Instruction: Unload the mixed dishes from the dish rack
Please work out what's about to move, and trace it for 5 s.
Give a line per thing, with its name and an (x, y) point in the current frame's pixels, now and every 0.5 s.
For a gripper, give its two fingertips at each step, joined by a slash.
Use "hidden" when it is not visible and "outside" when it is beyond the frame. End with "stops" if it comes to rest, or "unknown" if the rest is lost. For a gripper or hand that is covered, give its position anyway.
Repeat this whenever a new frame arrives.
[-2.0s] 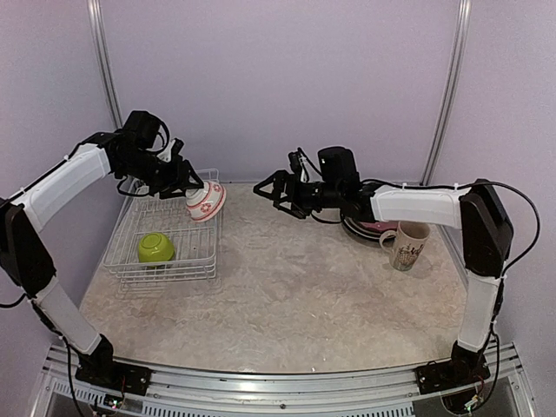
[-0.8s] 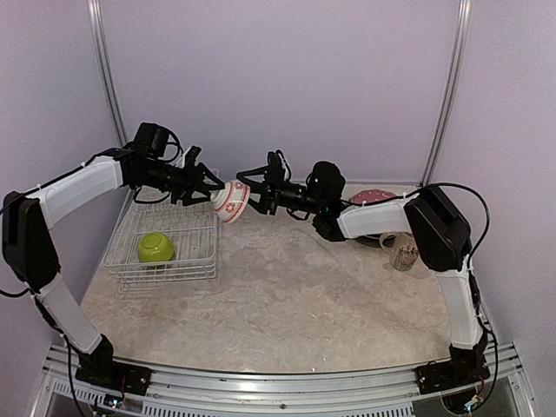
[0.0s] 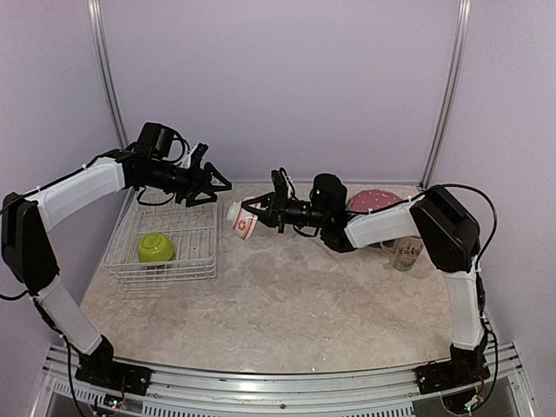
white bowl with red pattern: (243, 218) (290, 233) (354, 242) (356, 252) stops
robot's left gripper: (217, 198)/(230, 187) (200, 183)/(221, 170) (198, 183)/(220, 170) (198, 186)/(222, 176) (197, 187)/(222, 178) (196, 187)/(223, 180) (188, 188)/(217, 183) (167, 199)/(198, 193) (140, 230)/(174, 232) (146, 235)/(177, 247) (145, 238)/(173, 254)
robot's right gripper: (243, 206)/(243, 207) (277, 226)/(279, 226) (333, 247)/(335, 246) (340, 261)/(341, 260) (342, 264)/(345, 263) (337, 266)/(350, 258) (323, 252)/(348, 238) (316, 253)/(344, 240) (308, 248)/(336, 236) (311, 252)/(340, 239) (311, 253)/(339, 241)

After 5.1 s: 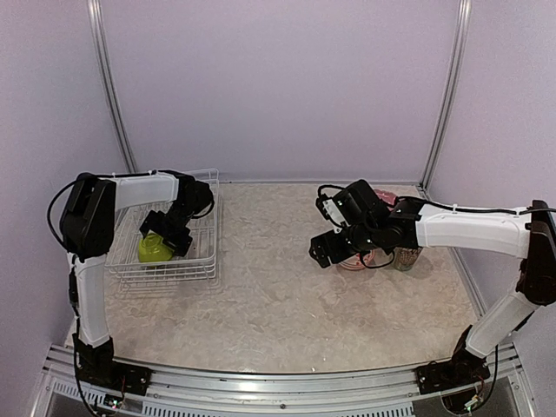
lime green bowl: (156, 248) (153, 248) (150, 248) (148, 248) (148, 248) (144, 247) (139, 245) stops
robot's left gripper: (146, 237)/(174, 254) (145, 237)/(170, 256) (140, 230)/(166, 246) (139, 234)/(166, 251) (138, 239)/(165, 256) (134, 236)/(160, 254) (130, 231)/(156, 247) (126, 231)/(149, 246) stops
robot's right gripper: (311, 254)/(339, 241) (309, 254)/(337, 242) (307, 254)/(335, 243) (306, 254)/(334, 243) (305, 256)/(333, 246) (303, 257)/(331, 246) stops

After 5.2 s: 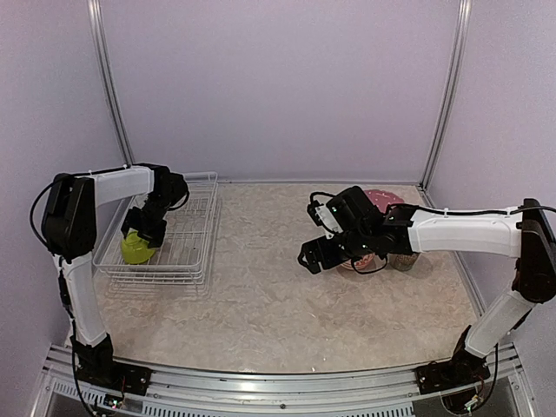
lime green bowl: (138, 248) (138, 247) (138, 247) (135, 246) (133, 244) (133, 235) (140, 214) (154, 200) (188, 193) (224, 191) (243, 199)
robot's left gripper: (126, 237)/(148, 247) (125, 236)/(155, 248) (129, 237)/(157, 250) (129, 238)/(152, 251) (133, 238)/(150, 248) (133, 226)/(150, 235) (136, 201)/(157, 204) (147, 193)/(165, 184) (178, 193)/(186, 177) (209, 193)/(211, 178) (227, 202)/(230, 187)
robot's right gripper: (299, 261)/(327, 250) (298, 263)/(325, 252) (298, 263)/(325, 252) (296, 265)/(323, 254) (295, 266)/(322, 255) (292, 263)/(319, 252) (289, 260)/(316, 249) (273, 255)/(300, 247) (253, 236)/(278, 234) (246, 211)/(262, 222) (250, 211)/(254, 217)

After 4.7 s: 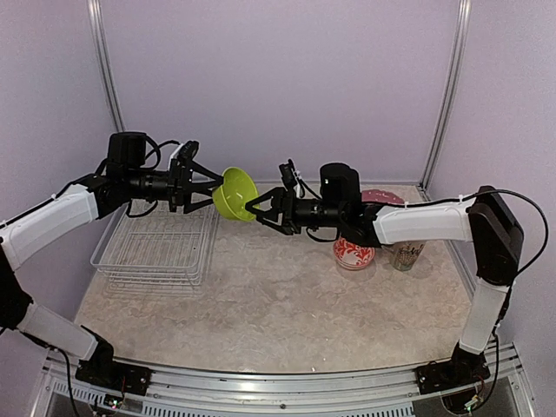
lime green bowl: (235, 195) (250, 204) (267, 216) (316, 225) (357, 228) (361, 230) (355, 242) (354, 246) stops
robot's left gripper: (219, 196)/(222, 182) (232, 207)/(235, 194) (219, 201)/(230, 183) (172, 161)/(193, 150) (156, 170)/(179, 162) (144, 168)/(164, 155) (146, 167)/(163, 152) (148, 169)/(165, 154) (149, 170)/(166, 155) (152, 175)/(171, 163) (121, 147)/(140, 134)
robot's right gripper: (246, 207)/(257, 219) (255, 217)/(256, 218) (273, 224)/(274, 225) (335, 228)/(336, 228) (377, 226)/(378, 226) (377, 228)/(378, 227) (371, 238)/(372, 238) (367, 239)/(372, 238) (365, 228)/(379, 224) (380, 195)/(405, 191) (419, 164)/(454, 162)

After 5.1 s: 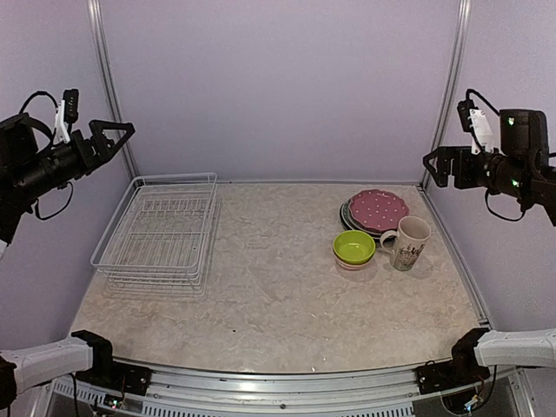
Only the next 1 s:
robot's left gripper: (114, 142)/(133, 128) (65, 120)/(79, 101) (57, 124)/(72, 105)
robot's right gripper: (425, 159)/(460, 158) (459, 141)/(492, 140) (458, 141)/(491, 140)

